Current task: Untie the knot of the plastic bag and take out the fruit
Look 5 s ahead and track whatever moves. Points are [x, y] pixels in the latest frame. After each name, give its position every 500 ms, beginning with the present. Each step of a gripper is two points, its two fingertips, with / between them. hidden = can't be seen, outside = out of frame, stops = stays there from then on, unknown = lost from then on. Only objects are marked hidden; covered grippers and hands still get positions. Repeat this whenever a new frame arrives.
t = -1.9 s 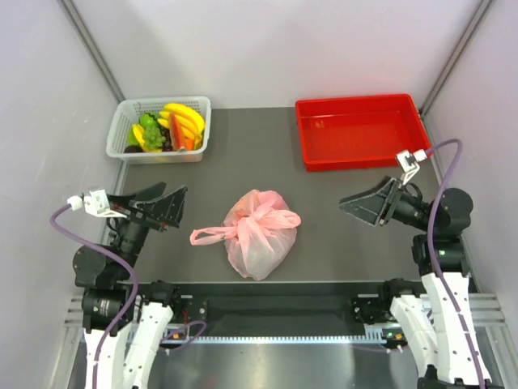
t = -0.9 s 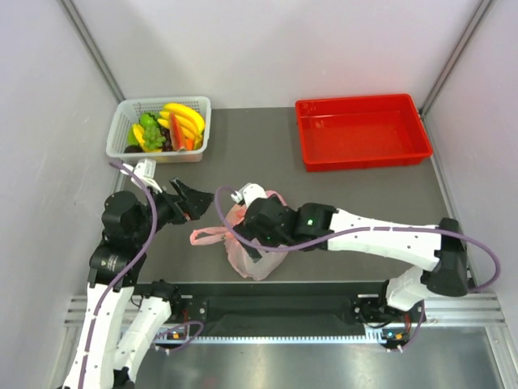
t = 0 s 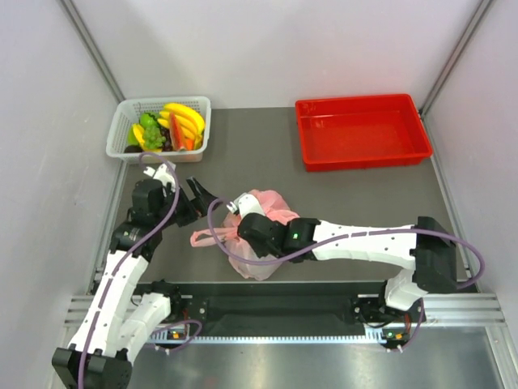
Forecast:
pink plastic bag: [257, 233] [265, 231] [273, 230] [280, 229] [297, 224] [298, 225] [296, 228] [295, 230] [297, 225] [287, 212] [277, 213]
robot's left gripper: [202, 210]/[221, 201] [232, 215]/[252, 209] [247, 215]/[266, 212] [264, 216]/[264, 216] [227, 193]/[227, 193] [250, 205]/[271, 213] [268, 199]/[281, 217] [275, 202]/[282, 219] [276, 205]/[276, 205] [238, 193]/[238, 193] [229, 198]/[229, 198]
robot's right gripper: [254, 241]/[257, 239] [276, 236]/[276, 236] [288, 235]/[288, 235] [293, 228]/[293, 228] [330, 211]/[330, 211] [323, 214]/[323, 214] [316, 221]/[316, 221] [312, 224]/[313, 224] [318, 217]/[318, 217] [347, 201]/[349, 201] [321, 198]/[347, 189]

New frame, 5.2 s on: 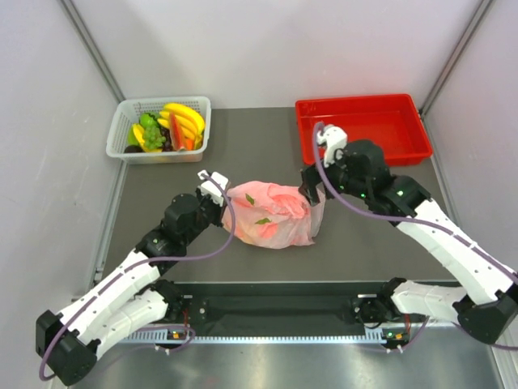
pink plastic bag: [273, 214] [273, 209] [273, 200] [272, 197] [255, 196] [250, 212] [252, 220] [252, 219] [251, 217] stops
robot's left gripper: [229, 198]/[229, 198] [228, 197]/[228, 197] [224, 189]/[224, 189] [218, 175]/[218, 175] [228, 146]/[228, 146] [242, 172]/[242, 172] [253, 188]/[253, 188] [252, 182]/[252, 182] [243, 184]/[243, 184] [240, 186]/[240, 186] [228, 180]/[228, 180]
robot's right gripper: [300, 189]/[324, 173] [289, 193]/[293, 190] [337, 174]/[337, 174] [331, 210]/[351, 212] [330, 189]/[356, 189] [311, 205]/[332, 200] [298, 215]/[317, 205] [280, 236]/[289, 227] [267, 235]/[276, 229] [263, 219]/[263, 219] [276, 219]/[276, 218]

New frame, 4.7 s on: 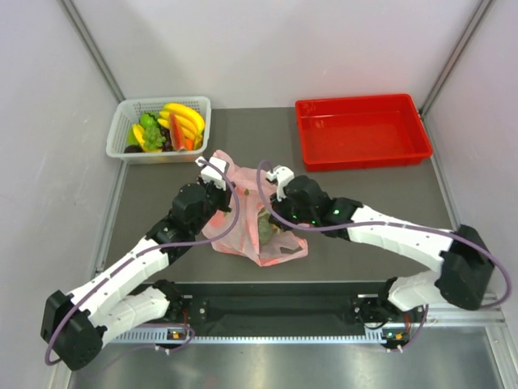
green melon with stem: [261, 228] [272, 239] [279, 274] [303, 174] [344, 116] [382, 117] [388, 127] [398, 128] [402, 132] [405, 138] [405, 139]
robot's left gripper: [233, 183]/[233, 183] [227, 179]/[227, 179] [227, 180]/[227, 180] [226, 190]/[226, 190] [232, 195]/[232, 195] [235, 197]/[235, 197] [238, 199]/[238, 199] [241, 201]/[241, 201] [240, 200]/[240, 200] [236, 197]/[236, 197] [232, 194]/[232, 194]
robot's right gripper: [270, 219]/[270, 219] [282, 229]/[282, 229] [295, 253]/[295, 252] [328, 162]/[329, 162] [355, 108]/[355, 108] [398, 104]/[398, 104] [401, 116]/[401, 116] [406, 115]/[409, 116] [400, 105]/[425, 117] [353, 127]/[372, 127] [288, 228]/[288, 228]

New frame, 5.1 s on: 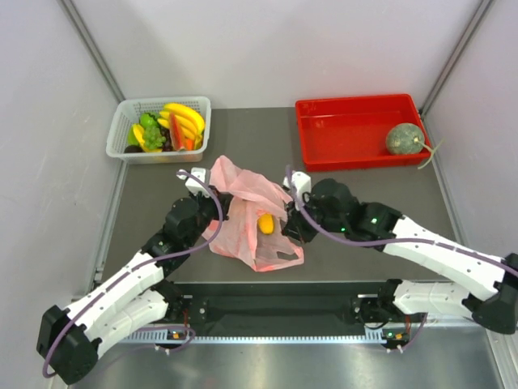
oblong yellow fruit: [265, 221] [265, 221] hidden hidden [266, 213] [283, 231] [324, 155] [324, 126] [327, 141] stops
robot's left gripper: [231, 193]/[231, 193] [230, 191]/[230, 191] [231, 194]/[231, 194] [231, 197]/[231, 197] [231, 198]/[231, 198] [230, 197]/[230, 197] [230, 197]/[230, 197] [240, 199]/[240, 199] [237, 201]/[237, 201] [216, 194]/[236, 197] [209, 181]/[237, 183]
robot's right gripper: [282, 231]/[282, 231] [261, 228]/[262, 227] [257, 223]/[269, 216] [258, 220]/[273, 213] [265, 220]/[275, 214] [288, 259]/[294, 250] [325, 171]/[337, 167] [319, 129]/[330, 129] [320, 142]/[337, 141] [321, 140]/[347, 139] [306, 168]/[334, 158]

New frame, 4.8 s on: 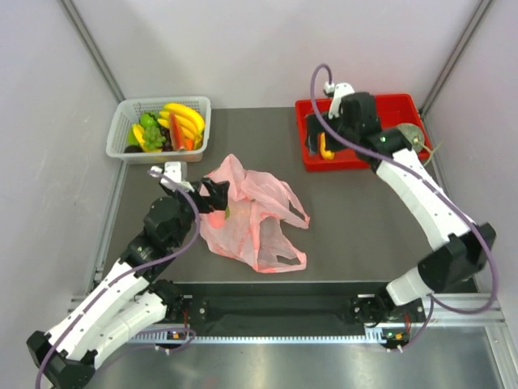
pink plastic bag: [250, 216] [250, 216] [250, 216] [250, 211] [249, 210] [247, 211] [245, 212] [243, 213] [239, 214] [237, 216] [237, 218]
robot's left gripper: [199, 182]/[227, 182] [232, 183]/[256, 189] [245, 202]/[262, 213] [243, 207]/[260, 217] [248, 195]/[265, 200] [236, 178]/[257, 201] [246, 178]/[261, 208] [259, 187]/[265, 200] [252, 191]/[252, 191] [235, 205]/[235, 205] [223, 206]/[223, 206]
robot's right gripper: [308, 143]/[336, 136] [309, 206]/[334, 194] [289, 228]/[307, 214] [286, 212]/[286, 212] [279, 205]/[280, 204] [278, 209]/[278, 208] [273, 208]/[273, 207] [269, 210]/[269, 208] [279, 197]/[299, 175] [284, 221]/[302, 211] [252, 239]/[252, 239]

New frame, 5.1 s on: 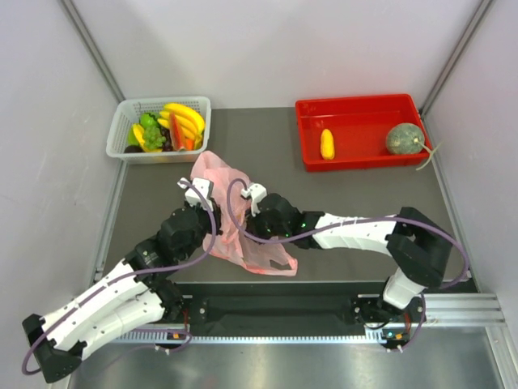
pink plastic bag: [236, 219] [230, 213] [226, 209] [225, 210] [232, 217] [235, 220] [236, 221] [236, 224] [237, 225] [240, 225] [242, 223]
yellow banana: hidden [233, 208] [233, 205] hidden [285, 245] [283, 243] hidden [277, 263] [276, 266] [282, 261] [280, 246]
robot's left gripper: [224, 206]/[224, 206] [219, 201]/[219, 201] [221, 209]/[221, 209] [222, 213]/[222, 213] [221, 213]/[221, 213] [220, 215]/[220, 215] [225, 217]/[225, 217] stops
robot's right gripper: [244, 233]/[245, 233] [222, 208]/[247, 199] [223, 199]/[249, 193] [223, 203]/[248, 198] [240, 214]/[240, 214] [253, 217]/[256, 216] [270, 254]/[280, 244] [273, 269]/[287, 249] [269, 277]/[280, 259] [269, 273]/[272, 268] [267, 237]/[273, 232]

